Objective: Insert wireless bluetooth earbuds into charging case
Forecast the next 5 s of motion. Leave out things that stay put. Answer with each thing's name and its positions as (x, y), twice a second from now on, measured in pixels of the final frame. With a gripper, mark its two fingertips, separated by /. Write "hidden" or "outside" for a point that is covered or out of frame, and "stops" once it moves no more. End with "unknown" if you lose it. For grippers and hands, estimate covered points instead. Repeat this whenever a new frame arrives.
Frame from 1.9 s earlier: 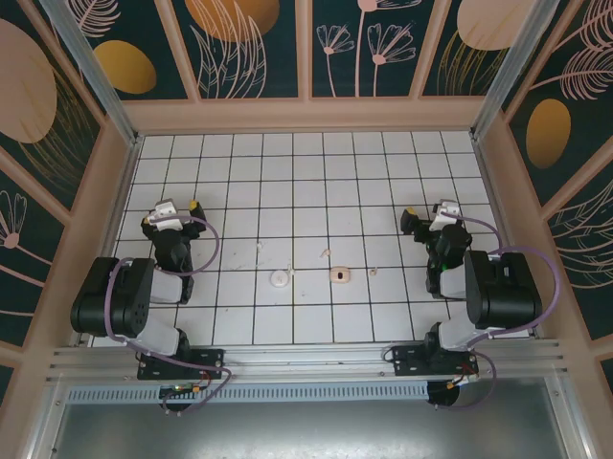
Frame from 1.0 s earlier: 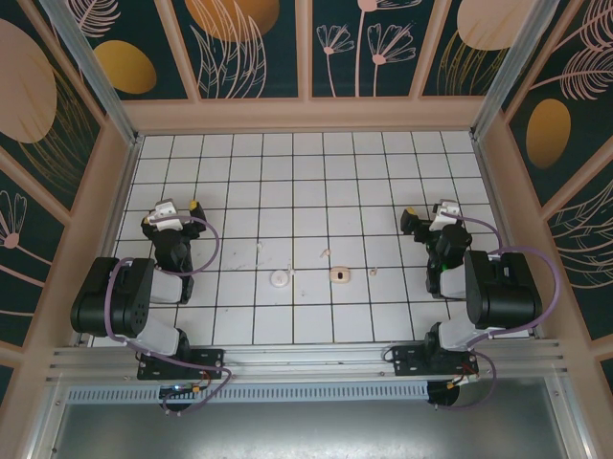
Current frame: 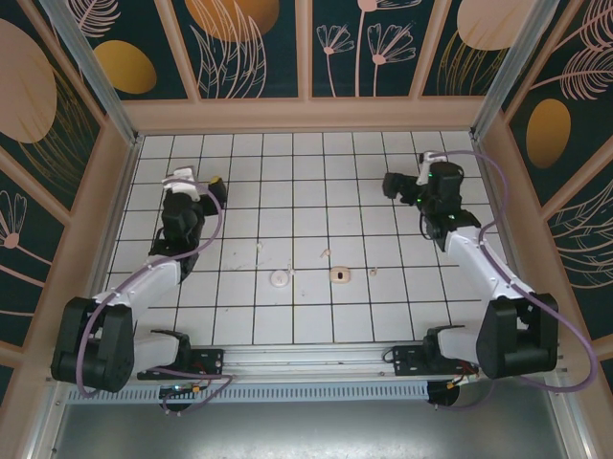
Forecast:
pink charging case: (340, 275) (340, 275) (340, 275) (340, 275) (340, 275) hidden hidden (298, 212) (293, 213) (297, 213) (316, 218)
robot's left gripper: (187, 182)/(215, 176) (223, 211)/(247, 208) (225, 211)/(249, 208) (226, 212)/(249, 209) (231, 210)/(253, 209) (267, 205)/(284, 216) (287, 210)/(300, 226) (292, 208)/(304, 223) (296, 211)/(301, 217) (299, 211)/(303, 216) (316, 214)/(318, 221)
robot's right gripper: (391, 177)/(424, 179) (337, 246)/(363, 246) (330, 267)/(356, 266) (327, 275)/(350, 273) (329, 275)/(347, 274) (315, 214)/(330, 217) (305, 201)/(315, 203) (296, 210)/(304, 213) (292, 212)/(299, 215) (313, 204)/(328, 201) (334, 225)/(343, 207)

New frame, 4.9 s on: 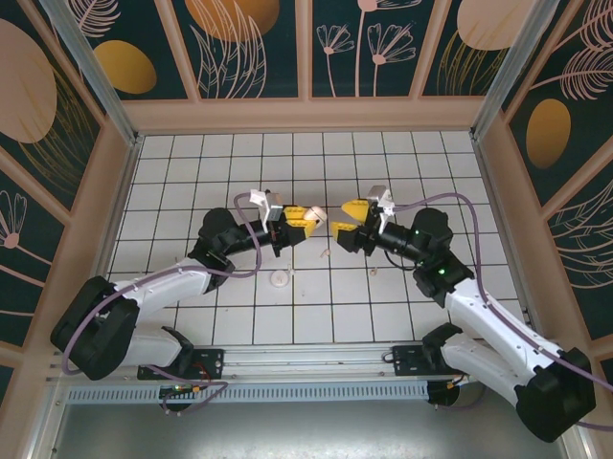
pink charging case: (315, 216) (321, 226) (322, 229) (324, 234) (319, 241) (313, 245) (309, 243) (311, 242) (313, 240) stops
robot's left gripper: (313, 215)/(315, 220) (319, 223)/(320, 229) (320, 227)/(320, 234) (311, 215)/(316, 236) (307, 232)/(310, 253) (311, 238)/(312, 255) (312, 239)/(313, 254) (313, 241)/(314, 248) stops
robot's right gripper: (332, 222)/(343, 205) (327, 239)/(330, 218) (326, 234)/(326, 226) (331, 235)/(332, 228) (322, 246)/(322, 239) (319, 247)/(319, 240) (315, 246)/(315, 239) (316, 246)/(316, 237) (319, 243)/(319, 231) (325, 226)/(328, 213) (342, 213)/(350, 202)

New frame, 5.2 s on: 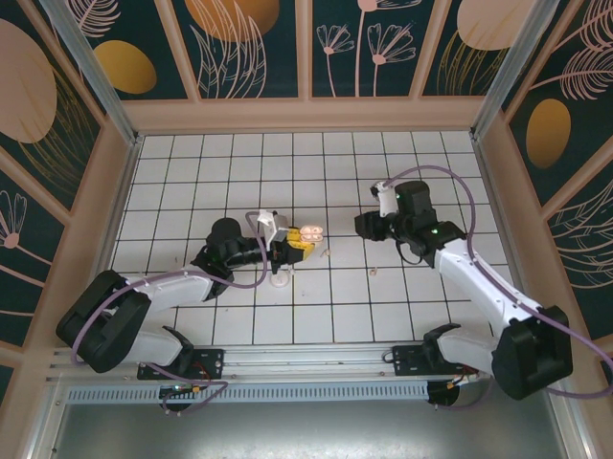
pink earbud: (373, 272) (373, 272) (373, 272) (372, 273) (372, 278) (372, 278) (372, 278) (369, 282) stops
robot's right gripper: (356, 220)/(367, 216) (367, 250)/(380, 251) (359, 259)/(372, 260) (362, 262)/(375, 264) (359, 269)/(375, 270) (354, 264)/(370, 265) (358, 272)/(373, 273) (355, 285)/(370, 285) (358, 273)/(371, 274) (361, 279)/(371, 279) (364, 283)/(372, 284)

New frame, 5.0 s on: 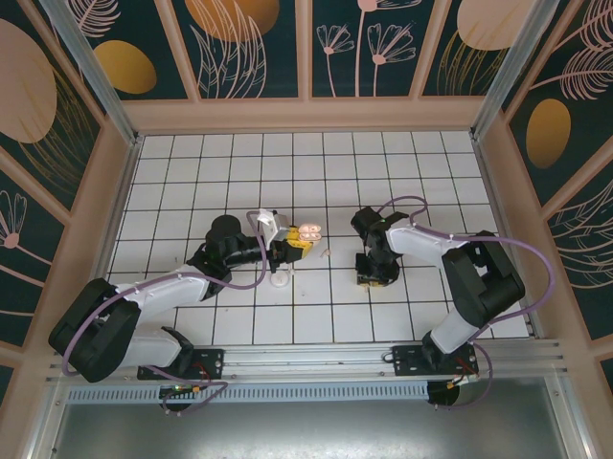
pink earbud: (367, 284) (368, 285) hidden hidden hidden (324, 218) (324, 217) (323, 218) (323, 220) stops
robot's right gripper: (364, 283)/(372, 283) (366, 284)/(371, 284) (351, 241)/(357, 241) (339, 206)/(344, 204) (325, 217)/(328, 213) (322, 218)/(325, 214) (322, 217)/(326, 213) (322, 218)/(325, 214) (322, 220)/(325, 216) stops

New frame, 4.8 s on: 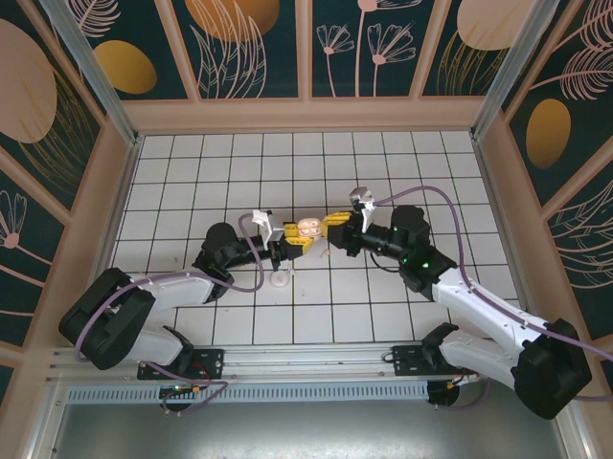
pink earbud: (323, 223) (321, 225) (319, 227) (316, 226) stops
robot's right gripper: (322, 223)/(325, 219) (320, 227)/(322, 222) (319, 227)/(321, 222) (317, 226)/(319, 222) (315, 225)/(318, 221) (311, 226)/(315, 221) (310, 229)/(316, 221) (310, 226)/(319, 215) (329, 212)/(334, 209) (324, 225)/(327, 223) (321, 227)/(324, 226)

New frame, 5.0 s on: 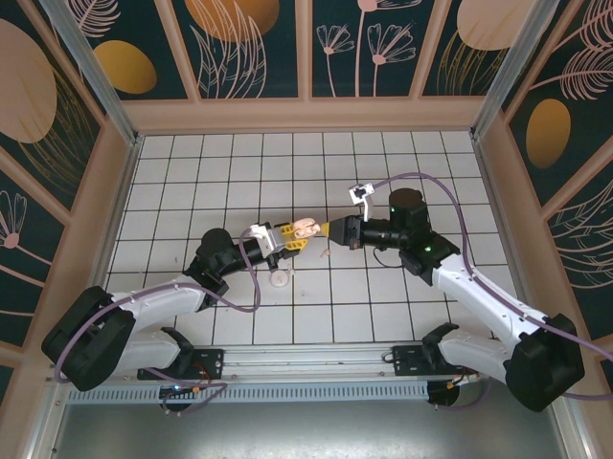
pink charging case: (305, 228) (304, 228) (303, 226) (303, 225) (304, 224) (304, 225) (299, 220) (292, 218) (286, 216) stops
pink earbud: (313, 229) (312, 229) (311, 228) (310, 227) (309, 226) (309, 227) (305, 223) (298, 220) (291, 218) stops
robot's left gripper: (305, 230)/(307, 236) (305, 230)/(307, 236) (304, 228)/(306, 234) (303, 227)/(306, 233) (304, 226)/(307, 231) (305, 227)/(307, 232) (303, 222)/(306, 228) (289, 222)/(293, 225) stops
robot's right gripper: (321, 227)/(324, 226) (320, 228)/(322, 226) (317, 228)/(320, 227) (314, 231)/(316, 229) (311, 231)/(314, 229) (315, 229)/(318, 227) (324, 222)/(328, 221) (332, 239)/(341, 240) (326, 244)/(337, 245) (320, 247)/(331, 247) (322, 250)/(332, 250)

